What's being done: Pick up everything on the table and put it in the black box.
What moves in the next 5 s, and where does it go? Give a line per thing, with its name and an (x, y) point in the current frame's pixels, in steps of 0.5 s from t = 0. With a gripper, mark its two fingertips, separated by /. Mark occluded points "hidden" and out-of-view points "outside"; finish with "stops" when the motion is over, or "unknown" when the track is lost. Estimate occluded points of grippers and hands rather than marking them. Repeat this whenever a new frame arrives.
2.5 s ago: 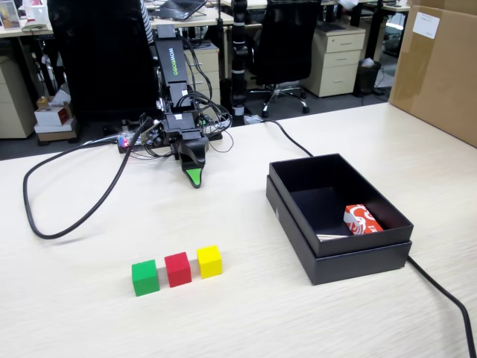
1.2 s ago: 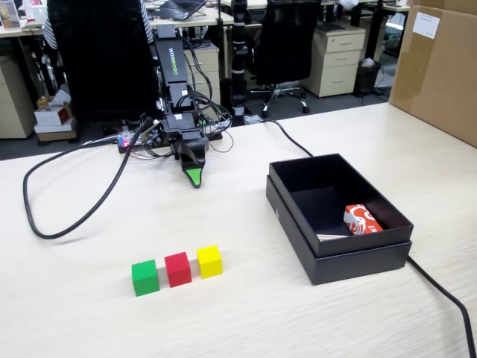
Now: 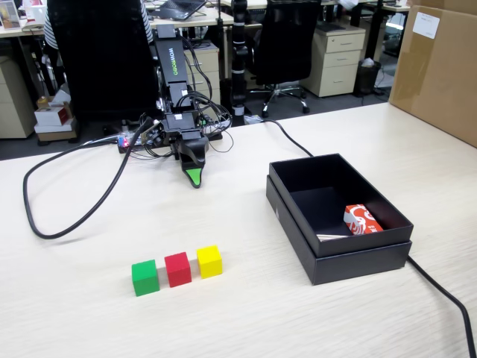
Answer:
black robot gripper: (197, 186)/(198, 185) (197, 186)/(198, 185) (197, 186)/(198, 185) (197, 186)/(198, 185) (197, 186)/(198, 185) (197, 186)/(198, 185) (192, 181)/(198, 169) (181, 157)/(181, 153) (155, 183)/(153, 187) (150, 247)/(147, 258) (150, 265)/(149, 283)

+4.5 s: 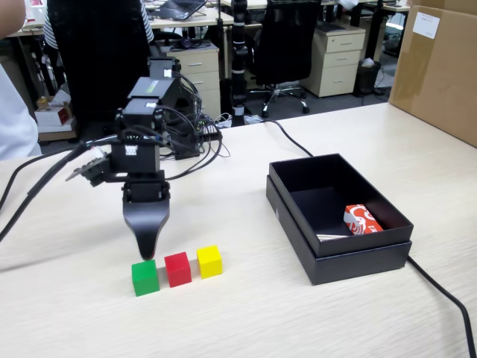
green cube: (145, 277) (145, 277) (142, 272) (131, 243) (201, 154) (250, 157) (289, 187) (306, 201) stops
black robot gripper: (150, 247)/(147, 258) (150, 265)/(149, 283) (147, 268)/(147, 285) (137, 242)/(135, 257) (202, 159)/(211, 165) (249, 161)/(261, 167) (287, 187)/(299, 196) (303, 198)/(321, 208) (252, 166)/(269, 163) (200, 167)/(207, 168) (189, 182)/(192, 188)

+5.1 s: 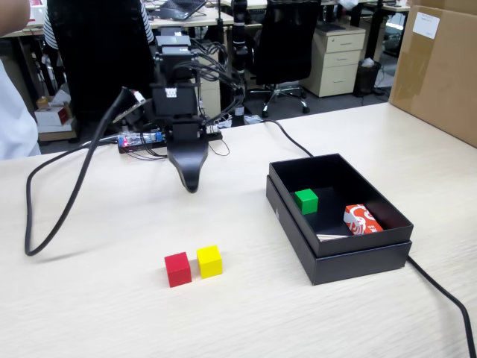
red cube: (178, 269) (178, 269) (178, 269) (178, 269) (195, 231) (215, 183) (242, 148) (295, 167) (313, 185) (333, 192) (334, 190)
black robot gripper: (189, 185)/(192, 192) (178, 233)/(180, 245) (176, 253)/(177, 268) (176, 263)/(177, 280) (191, 229)/(196, 243) (210, 183)/(219, 195) (236, 150)/(249, 159) (289, 167)/(305, 176) (306, 183)/(323, 192) (305, 187)/(335, 193) (288, 177)/(312, 179)

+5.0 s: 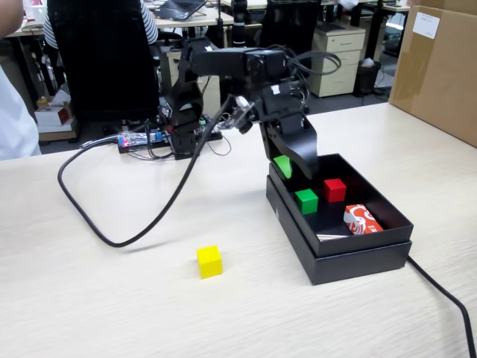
yellow cube: (209, 262) (209, 262) (209, 262) (209, 262) (209, 262) (209, 262) (209, 262) (207, 253) (230, 166) (291, 129) (316, 195)
black robot gripper: (288, 177)/(312, 179) (247, 161)/(261, 156) (218, 158)/(225, 153) (207, 175)/(211, 178) (205, 201)/(209, 210) (206, 230)/(210, 242) (206, 258)/(211, 275) (204, 251)/(207, 267) (225, 168)/(233, 179) (284, 134)/(301, 137) (309, 194)/(327, 203)

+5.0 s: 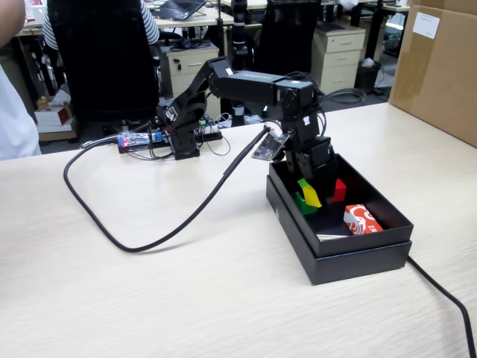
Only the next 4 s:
yellow cube: (316, 195) (328, 219) (338, 222) stops
black robot gripper: (309, 194)/(327, 203) (313, 207)/(333, 215) (289, 159)/(316, 151) (223, 142)/(231, 128) (202, 150)/(203, 133) (199, 171)/(201, 155) (199, 186)/(204, 172) (199, 186)/(202, 179) (199, 186)/(200, 184)

